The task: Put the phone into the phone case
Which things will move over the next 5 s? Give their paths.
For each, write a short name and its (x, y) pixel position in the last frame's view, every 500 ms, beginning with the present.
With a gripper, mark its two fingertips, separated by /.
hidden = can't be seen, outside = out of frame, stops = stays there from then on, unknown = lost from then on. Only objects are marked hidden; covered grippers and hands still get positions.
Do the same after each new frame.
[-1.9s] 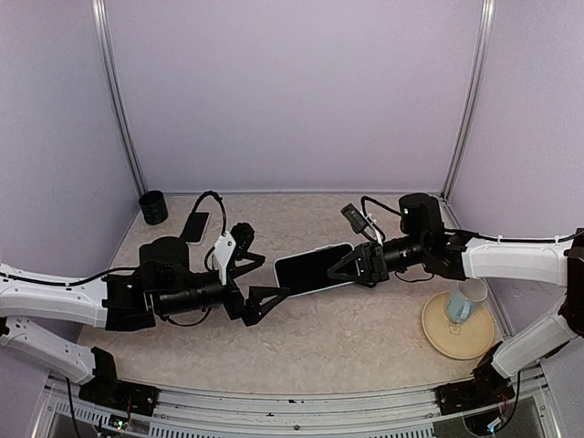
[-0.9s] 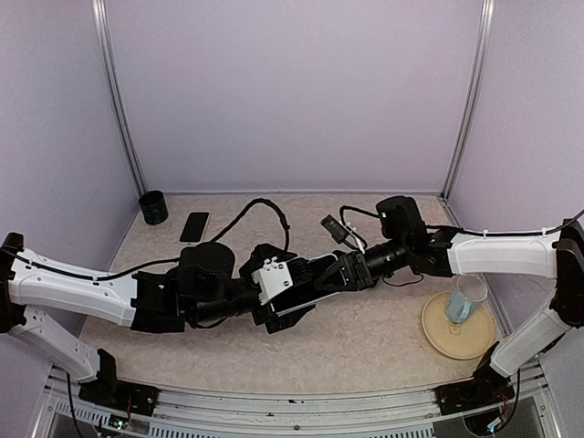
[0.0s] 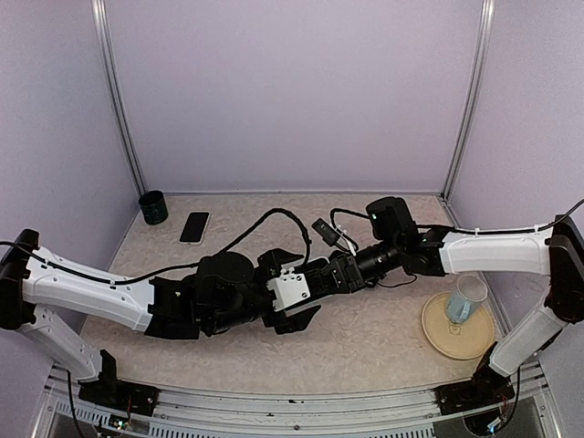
robot's left gripper: (302, 258)/(318, 307) (302, 262)/(318, 309) (300, 263)/(315, 310) (303, 265)/(317, 311) (307, 264)/(319, 308) (308, 267)/(319, 304) (307, 266)/(319, 307) (299, 267)/(311, 308) (294, 268)/(307, 310) (289, 270)/(301, 307) (285, 270)/(298, 305)

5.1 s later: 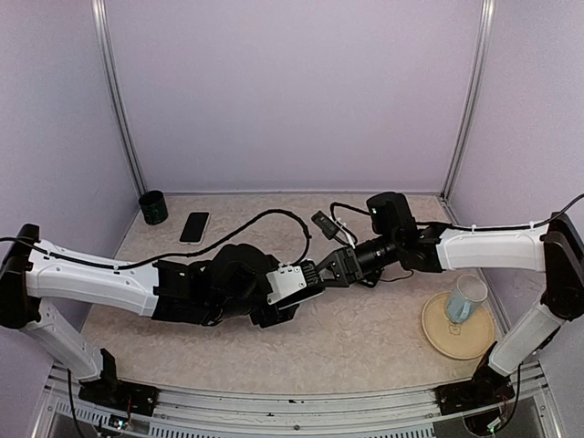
phone in light blue case: (284, 290) (273, 270) (268, 238) (252, 219) (243, 219) (241, 225) (237, 227) (235, 224) (235, 224) (235, 227) (235, 229)
robot's left gripper: (283, 269)/(296, 304) (267, 254)/(284, 284) (262, 228)/(284, 248) (244, 216)/(268, 225) (234, 220)/(258, 223) (233, 227)/(256, 227) (229, 230)/(252, 229) (225, 228)/(248, 226) stops
robot's right gripper: (305, 281)/(307, 279) (330, 262)/(335, 261) (336, 263)/(344, 261) (340, 262)/(348, 259) (340, 263)/(348, 260) (340, 263)/(348, 260) (339, 266)/(348, 264) (338, 268)/(347, 266) stops

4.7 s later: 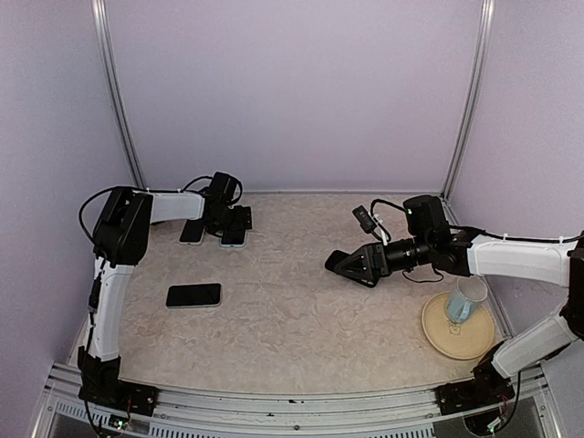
bare black phone: (193, 295) (193, 295) (193, 295) (193, 295) (193, 295) (193, 295) (193, 295) (193, 295) (199, 295) (211, 295) (234, 293)
robot's left gripper: (222, 227)/(249, 223) (220, 225)/(248, 221) (218, 207)/(248, 204) (209, 225)/(243, 227) (210, 226)/(242, 240) (177, 247)/(210, 249) (158, 275)/(191, 264) (157, 293)/(189, 282) (168, 294)/(198, 282) (183, 300)/(214, 288) (207, 298)/(238, 288)
robot's right gripper: (336, 269)/(345, 267) (336, 269)/(345, 267) (336, 270)/(346, 268) (334, 277)/(345, 271) (327, 284)/(338, 275) stops

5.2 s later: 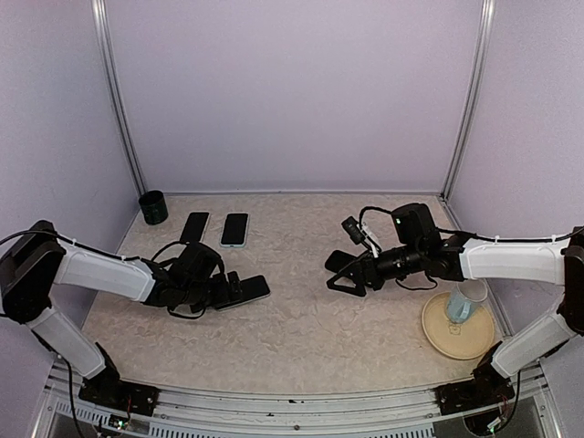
robot's left gripper: (212, 299)/(243, 289) (215, 303)/(248, 298) (221, 263)/(255, 271) (239, 270)/(263, 293) (238, 271)/(256, 295) (242, 279)/(259, 303) (246, 282)/(261, 304) (253, 283)/(262, 297) (244, 276)/(260, 299) (249, 277)/(266, 301) (253, 279)/(266, 296)

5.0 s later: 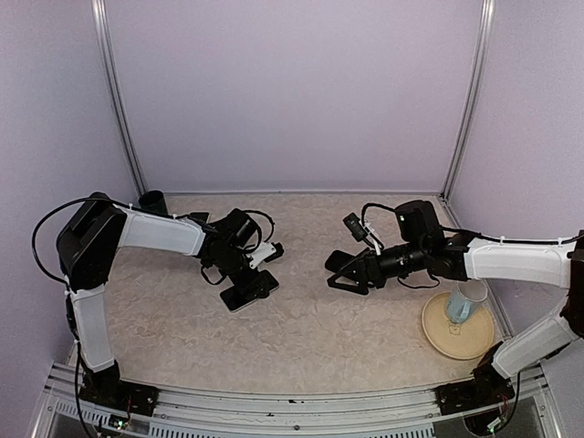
bare black phone: (249, 291) (255, 293) (267, 290) (281, 297) (287, 301) (288, 301) (288, 301) (296, 289) (317, 273) (323, 261) (325, 255)
robot's left gripper: (253, 279)/(266, 296) (258, 281)/(271, 299) (270, 273)/(284, 293) (286, 279)/(299, 302) (292, 282)/(305, 307) (293, 281)/(306, 307) (292, 266)/(311, 302) (266, 237)/(298, 265) (254, 237)/(288, 254) (262, 243)/(290, 252) (273, 247)/(296, 251)
robot's right gripper: (329, 283)/(340, 272) (324, 288)/(337, 282) (314, 282)/(327, 283) (308, 279)/(321, 284) (302, 285)/(311, 291) (302, 290)/(303, 290) (301, 291)/(302, 292) (311, 277)/(312, 278) (332, 262)/(334, 263) (342, 254)/(343, 254) (344, 250)/(345, 249)

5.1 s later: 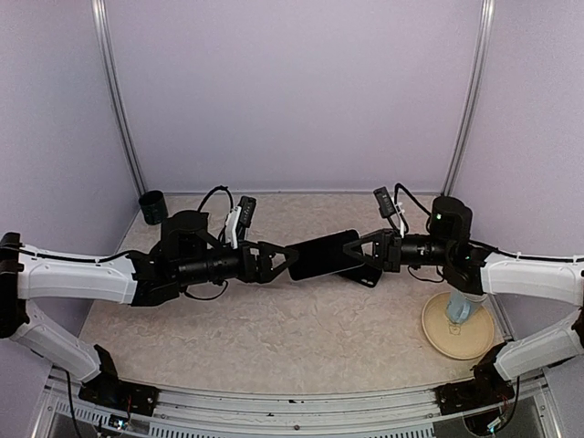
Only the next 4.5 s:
bare black phone: (325, 255) (321, 248) (319, 251) (318, 256) (317, 258) (317, 262) (299, 265) (278, 261) (270, 261) (265, 263)
robot's left gripper: (275, 251)/(297, 254) (291, 255)/(306, 257) (304, 260)/(312, 263) (308, 261)/(313, 264) (310, 263)/(311, 264) (310, 265)/(311, 265) (295, 270)/(296, 270) (276, 264)/(277, 264) (269, 264)/(270, 264) (264, 266)/(265, 267)
robot's right gripper: (345, 247)/(345, 246) (345, 240)/(345, 239) (341, 243)/(341, 242) (340, 248)/(339, 247) (340, 249)/(339, 248) (341, 252)/(340, 248) (344, 251)/(348, 246) (346, 255)/(358, 255) (357, 269)/(374, 273) (366, 275)/(383, 279)

